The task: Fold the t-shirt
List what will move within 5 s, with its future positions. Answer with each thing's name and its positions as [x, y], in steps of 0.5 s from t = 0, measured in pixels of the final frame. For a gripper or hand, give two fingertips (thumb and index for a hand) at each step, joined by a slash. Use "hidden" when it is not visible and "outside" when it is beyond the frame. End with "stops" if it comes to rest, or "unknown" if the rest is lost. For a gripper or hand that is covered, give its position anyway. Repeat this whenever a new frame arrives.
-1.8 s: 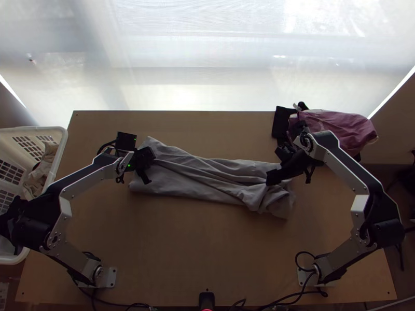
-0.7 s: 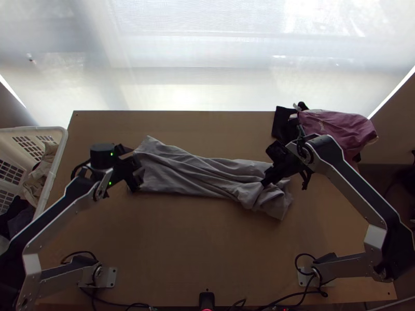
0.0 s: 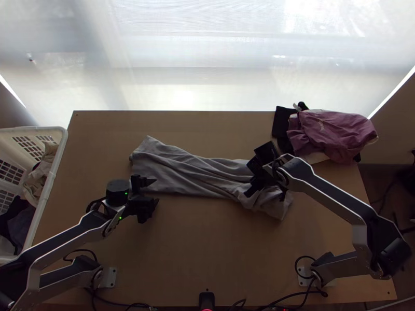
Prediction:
light grey garment: [210, 179] [210, 179] [211, 179] [212, 178] [213, 177] [222, 179] [233, 182] [245, 184] [254, 186] stops
robot's left gripper: [157, 181]/[159, 201] [158, 179]/[159, 198] [158, 170]/[159, 189] [158, 164]/[158, 181] [157, 168]/[157, 169] [161, 162]/[161, 163] [197, 167]/[197, 168] [242, 177]/[241, 177] [269, 189]/[268, 190] [283, 189]/[267, 200] [273, 181]/[257, 196]
robot's right gripper: [253, 181]/[253, 181] [249, 181]/[249, 181] [248, 181]/[248, 181] [248, 183]/[248, 183] [247, 185]/[247, 185] [250, 175]/[250, 175] [287, 163]/[287, 163] [305, 172]/[305, 172] [316, 176]/[316, 176] [321, 177]/[321, 177] [321, 178]/[321, 178]

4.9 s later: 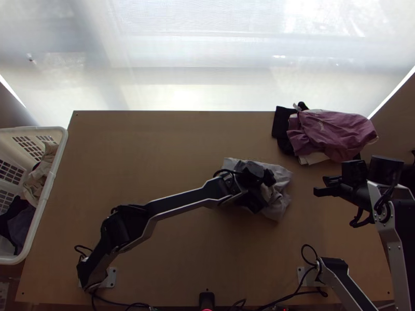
robot's left gripper: [276, 183]/[259, 197] [268, 182]/[252, 197] [287, 175]/[272, 191] [280, 176]/[265, 194] [273, 180]/[261, 198] [247, 150]/[246, 174] [227, 170]/[227, 171] [227, 183]/[227, 183] [235, 187]/[235, 187] [230, 192]/[230, 192] [229, 193]/[229, 193]
robot's right gripper: [321, 178]/[321, 178] [318, 180]/[318, 180] [317, 180]/[317, 180] [316, 180]/[316, 180] [314, 179]/[314, 179] [299, 180]/[299, 180] [268, 180]/[268, 180] [244, 176]/[244, 176] [240, 181]/[240, 181] [249, 186]/[249, 186] [282, 193]/[282, 193]

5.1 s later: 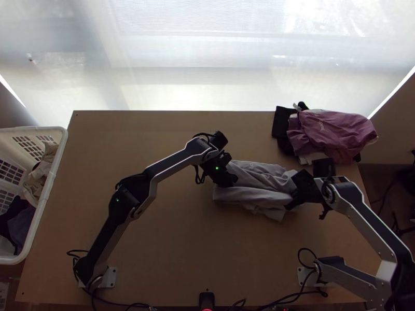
robot's left gripper: [230, 193]/[230, 193] [239, 183]/[240, 183] [224, 157]/[238, 164] [193, 133]/[208, 140] [176, 124]/[191, 132] [160, 116]/[176, 123] [154, 114]/[170, 122] [152, 122]/[166, 131] [153, 135]/[166, 144] [153, 139]/[165, 149] [153, 143]/[165, 152]
robot's right gripper: [289, 194]/[289, 194] [298, 188]/[298, 188] [260, 206]/[274, 189] [239, 223]/[249, 200] [232, 220]/[239, 197] [234, 207]/[240, 186] [234, 200]/[240, 179] [236, 200]/[245, 180] [237, 203]/[247, 184] [238, 198]/[248, 179] [235, 192]/[245, 173]

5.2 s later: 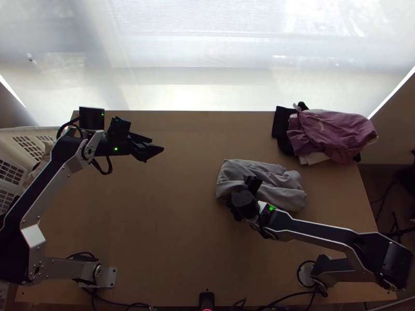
light grey garment: [261, 187] [261, 187] [260, 187] [260, 187] [261, 184] [259, 174] [248, 148] [265, 115] [276, 95] [283, 94] [308, 116]
human hand: outside outside outside outside outside outside outside outside [263, 309]/[267, 303] [273, 310]/[276, 306] outside
robot's left gripper: [152, 142]/[164, 151] [152, 143]/[165, 152] [153, 142]/[165, 152] [152, 141]/[165, 151] [153, 141]/[166, 150] [152, 139]/[164, 148] [148, 133]/[161, 140] [139, 132]/[155, 136] [134, 133]/[151, 137] [134, 134]/[151, 137] [137, 139]/[154, 144]
robot's right gripper: [234, 194]/[243, 175] [232, 205]/[241, 184] [232, 209]/[238, 188] [233, 205]/[238, 185] [238, 195]/[245, 176] [237, 179]/[238, 177] [239, 136]/[241, 134] [268, 78]/[271, 76] [278, 57]/[280, 55] [288, 55]/[291, 54] [321, 94]/[324, 95]

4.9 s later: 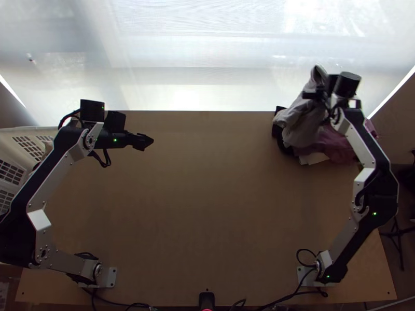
light grey garment: [306, 113] [314, 129] [315, 129] [316, 130] [316, 130] [323, 132] stops
robot's left gripper: [137, 139]/[154, 143] [141, 143]/[159, 148] [142, 144]/[160, 150] [142, 144]/[159, 151] [140, 147]/[157, 155] [135, 149]/[153, 156] [133, 148]/[152, 154] [132, 145]/[150, 152] [130, 143]/[149, 150] [110, 137]/[134, 147] [98, 175]/[124, 184]
robot's right gripper: [318, 84]/[321, 84] [335, 122]/[337, 124] [344, 122]/[351, 131] [357, 110]/[369, 115] [328, 105]/[328, 105] [335, 125]/[335, 125] [330, 126]/[337, 124] [329, 120]/[351, 117] [343, 115]/[368, 112] [371, 130]/[407, 131] [335, 180]/[367, 182]

